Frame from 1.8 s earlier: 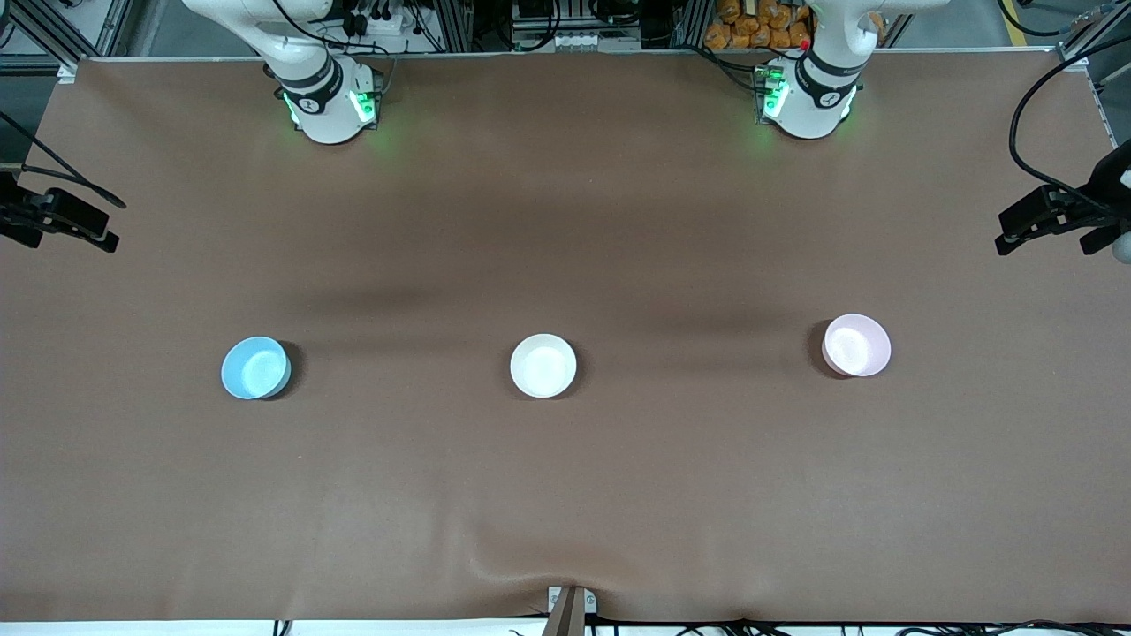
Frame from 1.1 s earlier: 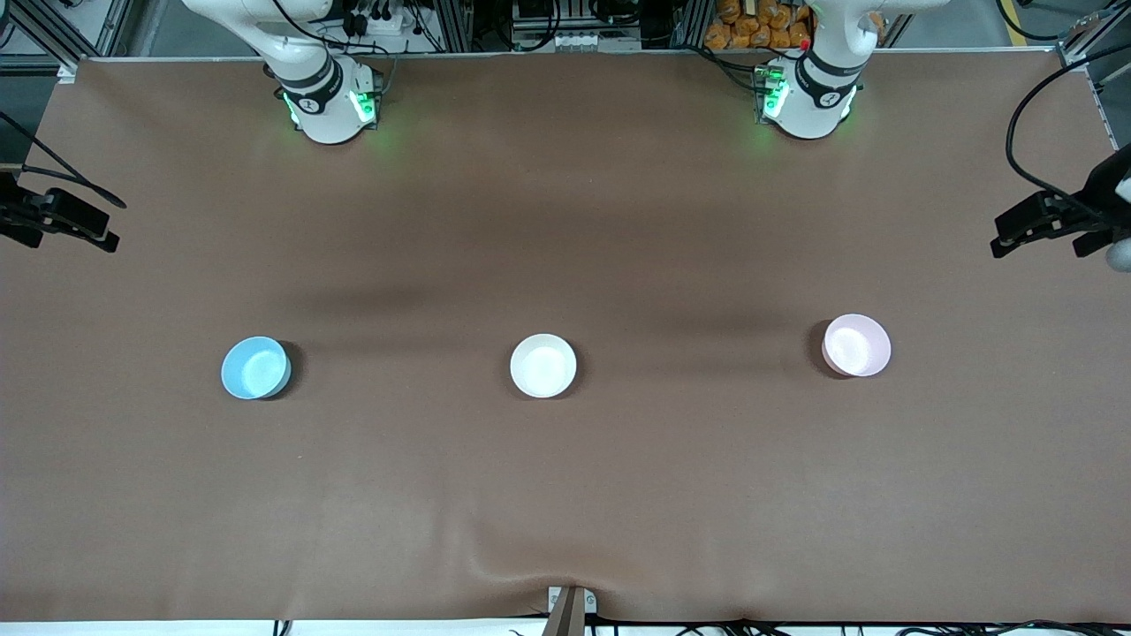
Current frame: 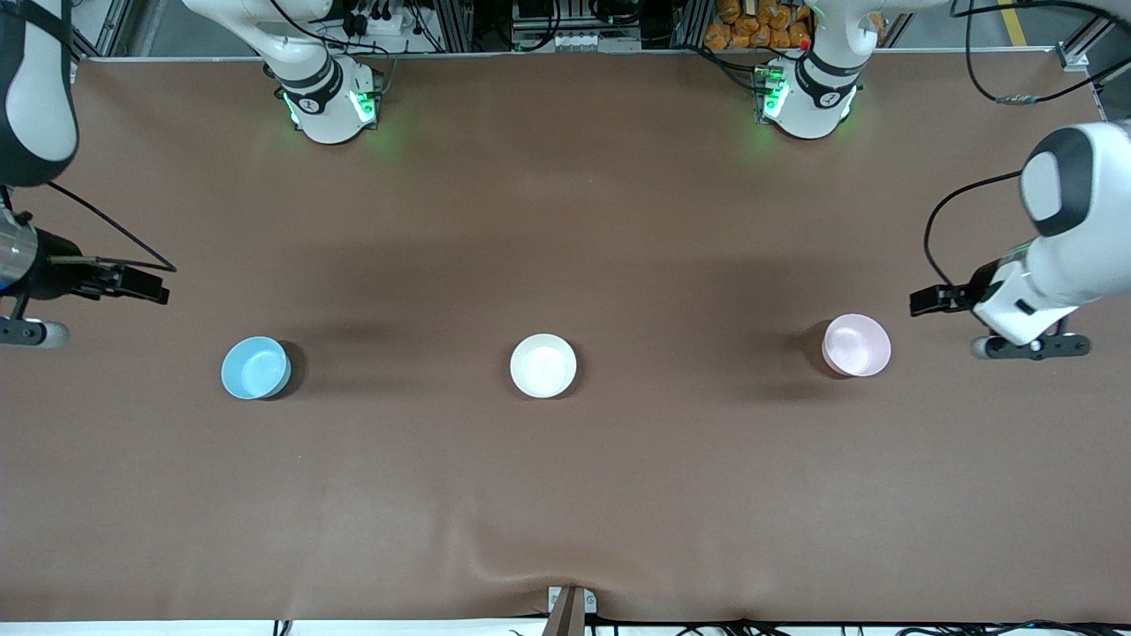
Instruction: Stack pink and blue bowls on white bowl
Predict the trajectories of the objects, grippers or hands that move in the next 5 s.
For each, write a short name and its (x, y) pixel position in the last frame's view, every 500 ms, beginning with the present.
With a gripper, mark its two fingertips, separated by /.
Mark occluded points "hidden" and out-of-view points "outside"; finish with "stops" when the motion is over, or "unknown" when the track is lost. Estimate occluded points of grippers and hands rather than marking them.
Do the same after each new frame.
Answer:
blue bowl: (256, 367) (256, 367) (256, 367) (256, 367) (256, 367) (254, 367) (253, 366) (288, 355) (343, 343) (407, 338) (439, 338)
pink bowl: (855, 345) (855, 345) (855, 345) (855, 343) (840, 344) (772, 358) (704, 373) (625, 366) (561, 361) (541, 364) (536, 362)
robot's left gripper: (914, 312)/(971, 310) (888, 335)/(939, 335) (875, 344)/(907, 347) (878, 344)/(893, 346) (886, 348)/(887, 348) (853, 374)/(854, 374) (743, 371)/(744, 371) (648, 349)/(649, 349) (591, 354)/(592, 353) (569, 356)/(570, 356) (564, 353)/(565, 353)
robot's right gripper: (103, 294)/(165, 298) (143, 323)/(199, 327) (185, 350)/(235, 350) (200, 351)/(245, 351) (211, 359)/(254, 360) (236, 361)/(248, 362) (231, 365)/(232, 365) (241, 357)/(242, 357) (327, 338)/(328, 338) (382, 328)/(383, 329) (422, 326)/(423, 327)

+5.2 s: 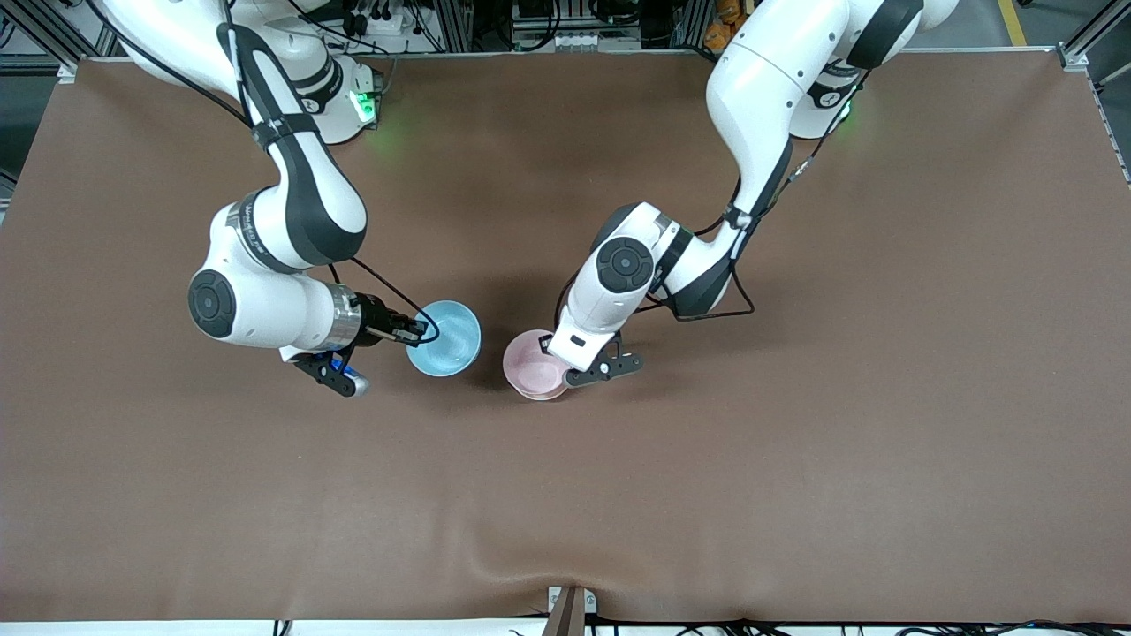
blue bowl: (444, 337) (454, 337) (464, 338) (482, 342) (516, 341) (534, 345) (539, 350) (539, 352) (539, 355) (538, 359) (543, 366)
robot's left gripper: (565, 354)/(566, 354) (568, 354)/(570, 354) (553, 361)/(585, 352) (592, 374)/(641, 359) (681, 382)/(737, 367) (768, 388)/(829, 374) (859, 377)/(924, 364) (949, 291)/(1024, 284) (987, 179)/(1069, 173) (1013, 191)/(1097, 190) (1021, 199)/(1104, 199)
robot's right gripper: (423, 326)/(424, 327) (433, 327)/(434, 327) (443, 327)/(444, 328) (461, 332)/(462, 332) (494, 332)/(495, 333) (514, 337)/(515, 337) (516, 341)/(517, 342) (517, 343)/(518, 344) (515, 347)/(517, 348) (514, 351)/(515, 351) (501, 349)/(522, 359)

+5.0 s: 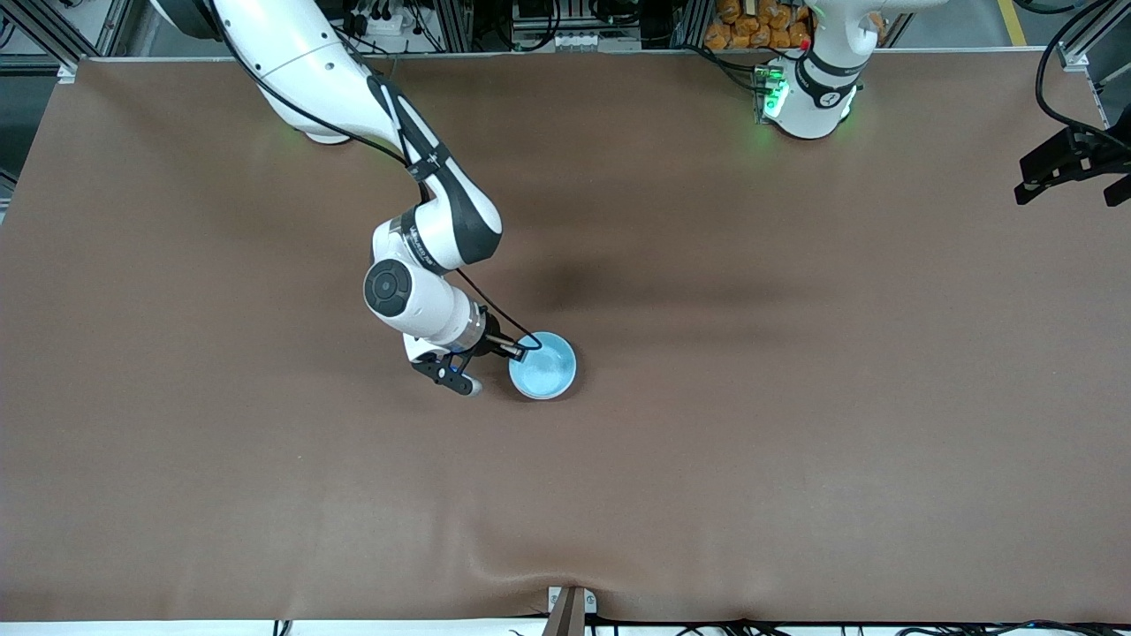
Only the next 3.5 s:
robot's left gripper: (1020, 199)/(1104, 199) (1007, 207)/(1085, 205) (998, 209)/(1076, 208) stops
robot's right gripper: (504, 349)/(522, 357) (426, 367)/(466, 382) (279, 341)/(327, 349) (146, 295)/(204, 296) (70, 237)/(136, 239) (36, 219)/(107, 224) (25, 208)/(97, 215) (24, 208)/(96, 214)

